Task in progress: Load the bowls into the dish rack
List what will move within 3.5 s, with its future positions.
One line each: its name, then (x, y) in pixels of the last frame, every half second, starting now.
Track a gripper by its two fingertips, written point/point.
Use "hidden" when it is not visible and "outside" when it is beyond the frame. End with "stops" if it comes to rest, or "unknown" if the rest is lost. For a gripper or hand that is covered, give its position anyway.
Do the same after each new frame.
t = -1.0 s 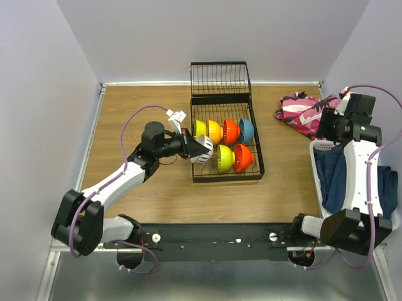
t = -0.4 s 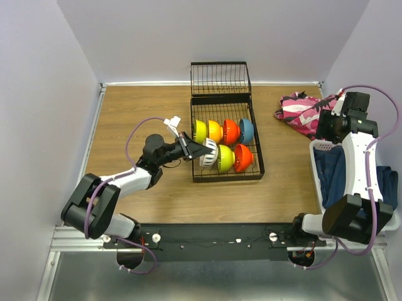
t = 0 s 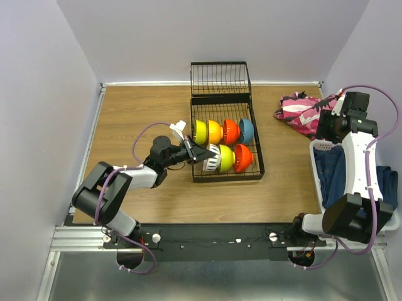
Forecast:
robot's left gripper: (215, 153)/(215, 153) (217, 152)/(217, 152) (214, 151)/(214, 150) (208, 154)/(213, 151) (192, 158)/(201, 156) (178, 148)/(193, 150) (158, 133)/(176, 143) (132, 127)/(151, 138)
robot's right gripper: (318, 136)/(333, 139) (319, 137)/(335, 139) (319, 137)/(334, 140) (319, 137)/(335, 139) (318, 136)/(334, 139) (308, 141)/(331, 145) stops

